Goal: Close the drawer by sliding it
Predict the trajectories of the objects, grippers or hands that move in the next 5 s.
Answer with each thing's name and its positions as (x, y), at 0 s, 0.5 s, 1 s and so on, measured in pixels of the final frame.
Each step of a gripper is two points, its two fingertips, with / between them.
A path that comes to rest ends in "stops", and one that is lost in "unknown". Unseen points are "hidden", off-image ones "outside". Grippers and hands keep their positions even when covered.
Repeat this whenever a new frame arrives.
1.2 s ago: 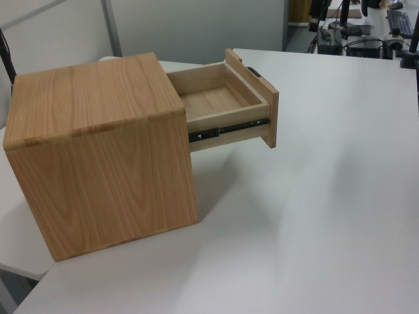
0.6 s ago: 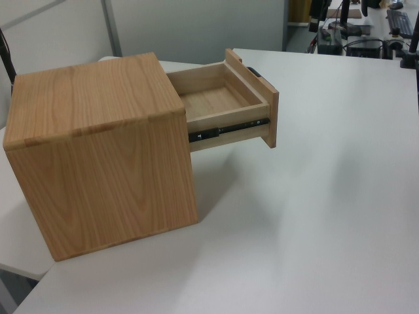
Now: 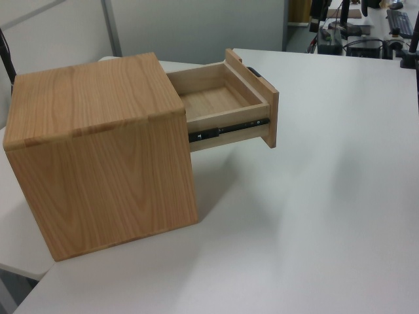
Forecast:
wooden drawer with black handle: (211, 105) (211, 105) (211, 105) (210, 105) (206, 106) (187, 109) (163, 114) (149, 116) (138, 118) (133, 119) (130, 120)
gripper: (322, 21)/(314, 32) (318, 32)/(323, 44) (307, 56)/(314, 66) (291, 75)/(291, 76) (264, 92)/(264, 92) (247, 95)/(247, 95) (222, 91)/(222, 91) (206, 87)/(206, 87) (197, 91)/(196, 91) (190, 96)/(190, 96) (190, 96)/(190, 96)

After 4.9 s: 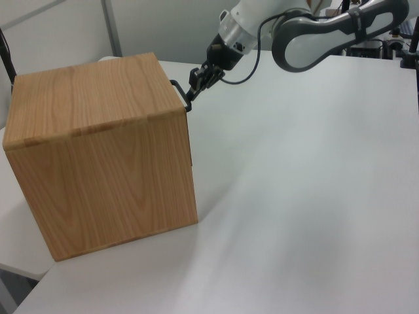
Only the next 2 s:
gripper: (189, 98)/(189, 98) (243, 83)/(242, 83) (303, 54)/(303, 54) (328, 44)/(325, 47) (328, 29)/(313, 40)

